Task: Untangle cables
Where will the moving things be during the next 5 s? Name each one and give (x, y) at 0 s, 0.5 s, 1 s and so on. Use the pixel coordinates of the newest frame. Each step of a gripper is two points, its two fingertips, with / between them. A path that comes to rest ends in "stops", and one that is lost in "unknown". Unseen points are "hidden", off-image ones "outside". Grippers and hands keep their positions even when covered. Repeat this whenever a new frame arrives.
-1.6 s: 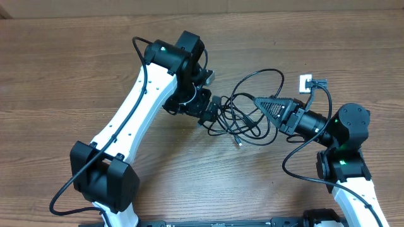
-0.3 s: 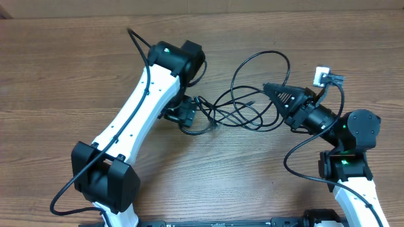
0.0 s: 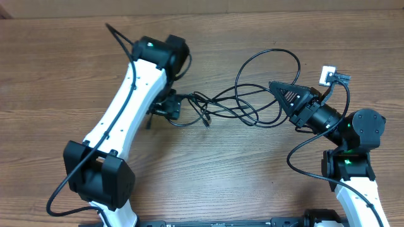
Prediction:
long black cable: (239, 101) (225, 117) (212, 133) (215, 128) (215, 128) (215, 128) (215, 128) (215, 128) (215, 128) (210, 123) (204, 116)
short black cable: (201, 111) (201, 117) (202, 124) (202, 119) (203, 118) (203, 118) (203, 118) (203, 118) (204, 118) (206, 114) (209, 108)
robot's left gripper: (130, 110)/(164, 117) (123, 111)/(158, 114) (142, 108)/(175, 109) (151, 108)/(183, 107) (149, 109)/(181, 109) (155, 126)/(185, 128) (162, 125)/(191, 124) (165, 127)/(190, 123) (176, 130)/(186, 128) (177, 135)/(177, 135) (196, 92)/(196, 92)
robot's right gripper: (272, 84)/(272, 84) (273, 85)/(273, 85) (273, 93)/(274, 94) (269, 96)/(274, 102) (266, 98)/(275, 106) (266, 98)/(275, 107) (266, 100)/(275, 110) (266, 99)/(276, 109) (266, 99)/(276, 110) (266, 100)/(276, 110) (254, 108)/(261, 100)

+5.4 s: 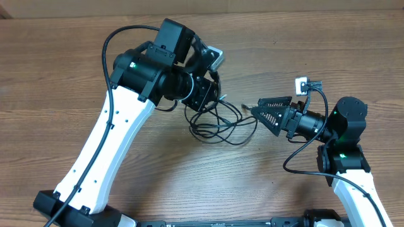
long black cable: (218, 121) (231, 117) (240, 112) (235, 112) (230, 111) (235, 114) (232, 115) (229, 118) (191, 119) (179, 126) (182, 116)
short black cable: (218, 112) (234, 108) (243, 101) (235, 102) (228, 104) (229, 106) (228, 108) (223, 112) (195, 116) (184, 114) (192, 101)
robot's left gripper: (214, 97)/(214, 97) (236, 94)/(236, 94) (250, 85)/(250, 85) (222, 66)/(222, 66) (214, 68)/(214, 68) (230, 78)/(230, 78) (234, 80)/(234, 80) (229, 77)/(229, 76) (172, 75)/(173, 75) (166, 77)/(166, 77) (189, 62)/(189, 62)
robot's right gripper: (253, 110)/(258, 102) (253, 110)/(258, 102) (248, 114)/(252, 106) (247, 118)/(251, 112) (243, 118)/(246, 112) (230, 121)/(236, 113) (222, 122)/(226, 119) (222, 125)/(222, 125) (221, 137)/(221, 137) (220, 143)/(222, 132) (220, 142)/(222, 130)

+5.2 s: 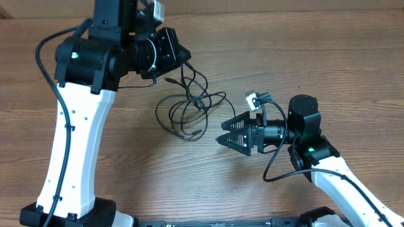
long black cable: (185, 109) (184, 104) (194, 115) (204, 127) (212, 138) (218, 154) (216, 157) (213, 158) (215, 160) (215, 161) (214, 146)
short black cable: (197, 93) (196, 90) (204, 100) (211, 111) (216, 120) (220, 130) (221, 130) (221, 129) (222, 129) (223, 128) (223, 114)
robot's left gripper: (189, 55)/(189, 55) (186, 52)/(186, 52) (207, 80)/(207, 80) (202, 104)/(202, 104) (217, 111)/(217, 112) (226, 104)/(226, 104) (233, 96)/(233, 96) (234, 95)/(234, 95) (236, 94)/(236, 94) (233, 95)/(233, 95) (191, 92)/(191, 92)
robot's right gripper: (219, 139)/(222, 125) (219, 130)/(222, 113) (220, 114)/(226, 95) (223, 101)/(231, 87) (225, 97)/(230, 91) (223, 105)/(225, 101) (218, 110)/(220, 107) (217, 111)/(219, 108) (217, 111)/(218, 109) (219, 110)/(219, 110) (245, 94)/(245, 94)

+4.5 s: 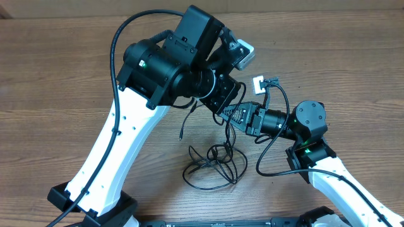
long black cable: (215, 162) (215, 147) (212, 134) (203, 130) (203, 142) (194, 132) (185, 122) (176, 101) (186, 108) (190, 113) (191, 116)
short black cable: (223, 129) (223, 115) (220, 105) (210, 107) (196, 117) (196, 108) (196, 98) (184, 87) (193, 84) (200, 88) (204, 93)
robot's left gripper: (234, 95)/(234, 95) (193, 93)/(193, 93) (159, 78)/(159, 78) (164, 67)/(165, 67) (172, 70)/(172, 70) (198, 67)/(199, 67) (178, 27)/(178, 27) (161, 38)/(161, 38) (197, 62)/(198, 62) (215, 83)/(215, 83) (217, 85)/(217, 85)
robot's right gripper: (218, 110)/(218, 110) (244, 95)/(244, 95) (247, 95)/(247, 95) (229, 111)/(229, 111) (207, 142)/(207, 141) (204, 156)/(200, 138) (203, 156)/(200, 138) (198, 130)/(205, 110) (202, 106)/(221, 83) (214, 90)/(222, 81) (210, 94)/(224, 79)

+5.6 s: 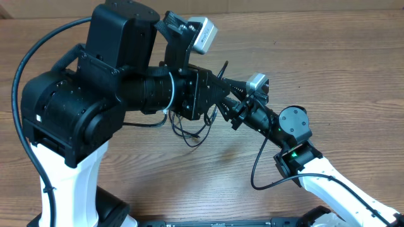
long black cable: (192, 119) (193, 119) (193, 119) (200, 118) (214, 116) (219, 117) (224, 118) (220, 118) (206, 117) stops
short black cable: (210, 100) (211, 98) (212, 92) (229, 83) (258, 78) (270, 67) (283, 57) (302, 50) (322, 48) (306, 39) (294, 27)
robot's left gripper: (228, 90)/(228, 90) (233, 91)/(234, 91) (220, 88)/(238, 93) (190, 77)/(232, 83) (181, 72)/(225, 77) (180, 73)/(224, 78) (181, 72)/(225, 76) (186, 71)/(229, 74) stops
robot's right gripper: (213, 91)/(222, 80) (213, 90)/(223, 80) (219, 85)/(219, 85) (261, 67)/(261, 67) (292, 72)/(292, 72) (298, 58)/(298, 58) (315, 20)/(315, 20) outside outside outside outside

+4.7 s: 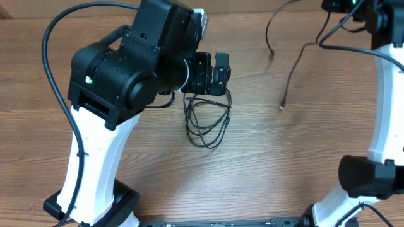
short black cable: (300, 35) (290, 22) (287, 22) (318, 32) (344, 48) (364, 60) stops
robot's right gripper: outside outside outside outside outside outside (395, 65)/outside (381, 81)/outside (368, 88)/(394, 104) (368, 84)/(394, 99) (371, 69)/(396, 83)

